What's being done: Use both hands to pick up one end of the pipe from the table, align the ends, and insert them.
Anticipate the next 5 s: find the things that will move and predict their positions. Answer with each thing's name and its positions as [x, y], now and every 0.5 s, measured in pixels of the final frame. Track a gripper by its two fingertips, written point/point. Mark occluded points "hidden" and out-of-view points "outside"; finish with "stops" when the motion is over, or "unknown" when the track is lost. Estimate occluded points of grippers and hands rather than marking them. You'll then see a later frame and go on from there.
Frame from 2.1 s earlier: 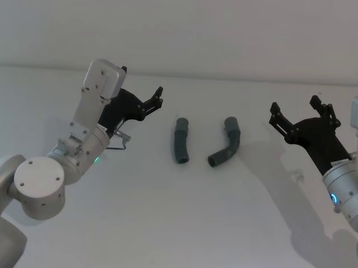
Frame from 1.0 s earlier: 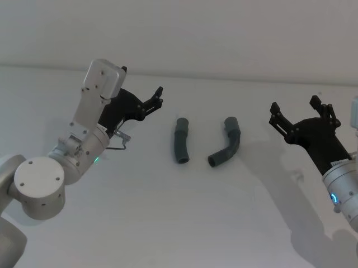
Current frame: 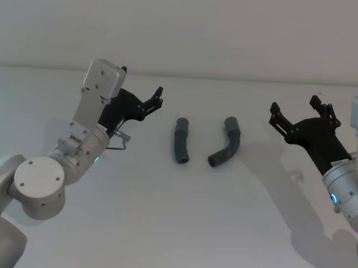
robot's left gripper: [126, 69]/[160, 90] [126, 69]/[160, 90] [126, 69]/[160, 90] [126, 69]/[160, 90] [126, 68]/[160, 89] [124, 72]/[158, 91] [126, 88]/[159, 104] [140, 100]/[172, 114] [150, 107]/[181, 121] [154, 113]/[185, 128] [156, 112]/[186, 128]
robot's right gripper: [273, 104]/[312, 96] [273, 104]/[312, 96] [273, 104]/[312, 96] [273, 104]/[312, 96] [272, 102]/[311, 94] [256, 99]/[293, 90] [242, 107]/[277, 99] [232, 116]/[266, 109] [225, 123]/[258, 116] [218, 127]/[251, 119] [213, 128]/[245, 121]

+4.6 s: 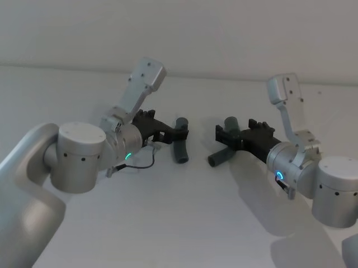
slightly curved dark gray pipe: [181, 141] [180, 140] [180, 140] [181, 140] [181, 140] [181, 140] [181, 140] [179, 140] [177, 139] [176, 134] [178, 119]
bent dark gray pipe: [228, 143] [228, 143] [228, 143] [228, 143] [228, 143] [229, 144] [232, 146] [233, 147] [234, 148] [238, 146] [251, 134]
robot's left gripper: [154, 113]/[185, 128] [157, 113]/[187, 129] [164, 122]/[194, 136] [163, 126]/[193, 138] [163, 125]/[193, 138] [165, 124]/[195, 138] [165, 125]/[194, 139] [171, 129]/[188, 137] [174, 130]/[184, 135] [173, 126]/[184, 132] [178, 108]/[188, 116]
robot's right gripper: [217, 128]/[249, 120] [213, 128]/[245, 121] [212, 127]/[244, 120] [215, 128]/[246, 118] [219, 133]/[250, 120] [219, 141]/[249, 127] [218, 144]/[246, 130] [224, 141]/[239, 134] [227, 140]/[236, 136] [229, 137]/[238, 133] [243, 124]/[251, 118]

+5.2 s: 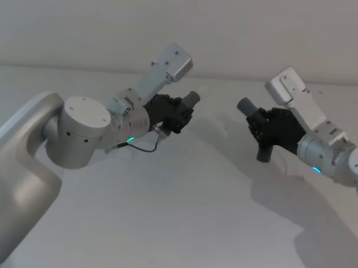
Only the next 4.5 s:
slightly curved dark gray pipe: [178, 112] [186, 100] [192, 95] [196, 91] [197, 93] [200, 98] [201, 103] [201, 105] stops
bent dark gray pipe: [258, 128] [276, 113] [277, 113] [279, 112] [282, 104] [285, 101] [289, 107] [284, 110] [277, 109] [274, 109]
robot's left gripper: [181, 101]/[190, 110] [191, 87]/[198, 99] [201, 78]/[205, 92] [203, 79]/[207, 93] [204, 82]/[207, 96] [210, 89]/[212, 104] [211, 93]/[212, 108] [211, 95]/[211, 110] stops
robot's right gripper: [249, 118]/[258, 111] [265, 104]/[272, 95] [270, 99]/[277, 89] [263, 109]/[269, 98] [270, 100]/[274, 88] [273, 98]/[276, 86] [280, 105]/[282, 93] [273, 113]/[274, 100] [265, 109]/[267, 96] [263, 112]/[264, 99]

